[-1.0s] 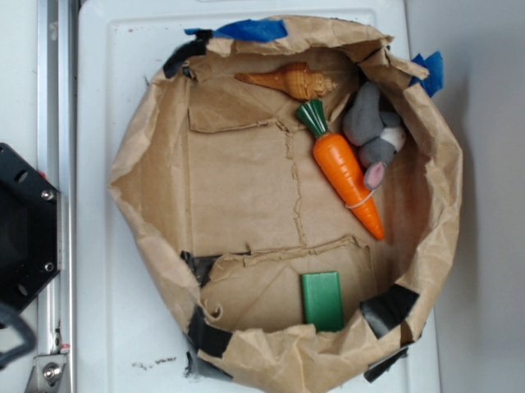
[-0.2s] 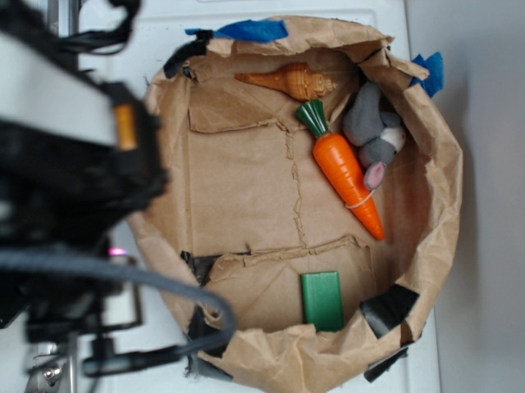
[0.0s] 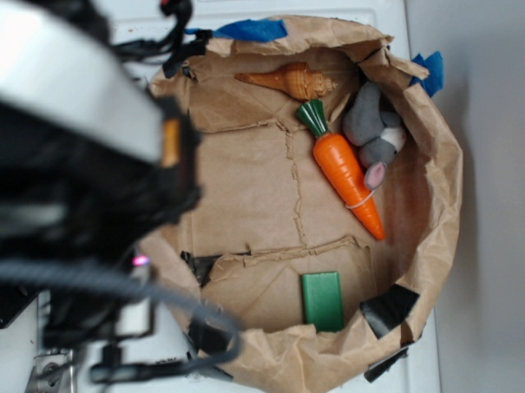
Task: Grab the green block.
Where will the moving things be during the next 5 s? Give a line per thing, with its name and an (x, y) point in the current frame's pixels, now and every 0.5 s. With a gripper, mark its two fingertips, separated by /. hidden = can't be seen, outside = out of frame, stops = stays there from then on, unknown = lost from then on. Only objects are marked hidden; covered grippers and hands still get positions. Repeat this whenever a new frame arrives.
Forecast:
green block: (322, 302) (322, 302) (322, 302) (322, 302) (322, 302) (323, 308) (324, 314) (325, 320) (324, 317) (321, 309) (315, 305)
gripper: (139, 262)/(144, 184) (120, 274)/(126, 192) (167, 257)/(184, 180) (216, 214)/(245, 148) (265, 171)/(306, 116) (272, 209)/(320, 167) (279, 246)/(333, 218) (286, 284)/(347, 269) (292, 297)/(347, 286) (293, 296)/(337, 286) (290, 289)/(326, 279)

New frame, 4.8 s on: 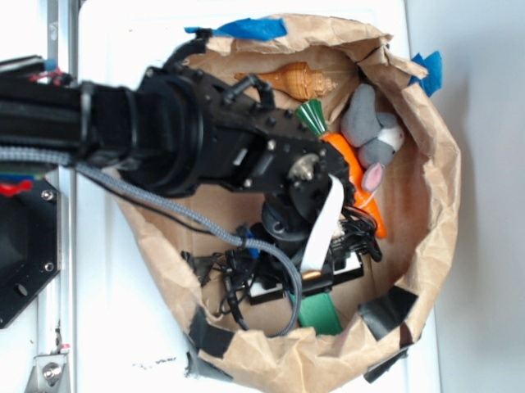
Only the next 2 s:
green block: (317, 308) (312, 301) (308, 292) (300, 255) (293, 203)
gripper: (293, 293)/(331, 284) (286, 283)/(321, 272) (279, 273)/(313, 258) (270, 244)/(296, 221) (264, 208)/(277, 175)

